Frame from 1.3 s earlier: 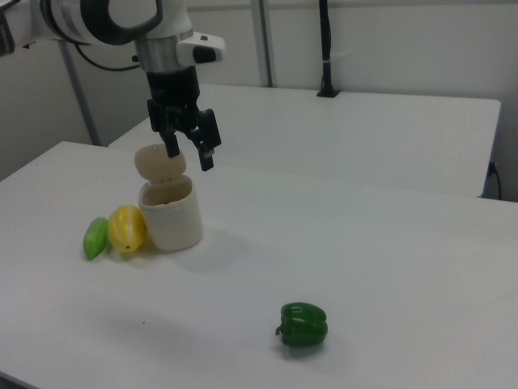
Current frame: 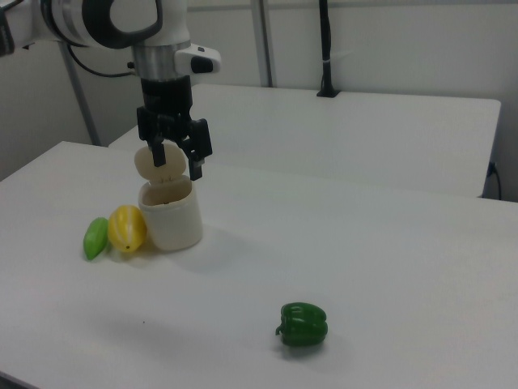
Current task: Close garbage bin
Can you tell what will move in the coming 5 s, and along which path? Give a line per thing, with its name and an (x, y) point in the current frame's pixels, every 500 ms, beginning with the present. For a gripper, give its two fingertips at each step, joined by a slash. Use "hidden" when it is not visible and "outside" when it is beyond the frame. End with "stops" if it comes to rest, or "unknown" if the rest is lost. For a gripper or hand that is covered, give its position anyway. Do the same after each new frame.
cream garbage bin lid: (160, 163) (160, 163) (160, 163) (160, 163) (160, 163) (160, 163) (160, 163) (161, 167) (163, 177) (165, 186) (166, 190)
gripper: (196, 177)/(163, 165) (184, 184)/(165, 178) (174, 179)/(171, 178) (181, 157)/(177, 157) (165, 119)/(162, 119) (167, 122)/(163, 122) (165, 135)/(162, 136) (160, 151)/(158, 151) (168, 171)/(165, 171) (175, 190)/(172, 191) (177, 195)/(174, 195)

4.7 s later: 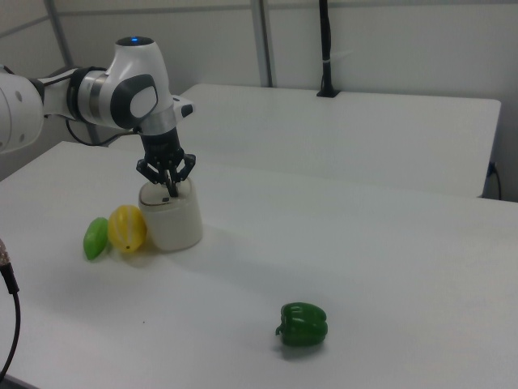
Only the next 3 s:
gripper: (177, 194)/(174, 194) (177, 195)/(174, 195) (179, 191)/(176, 192) (190, 178)/(182, 179) (194, 172)/(164, 167) (194, 172)/(158, 159) (199, 173)/(165, 159)

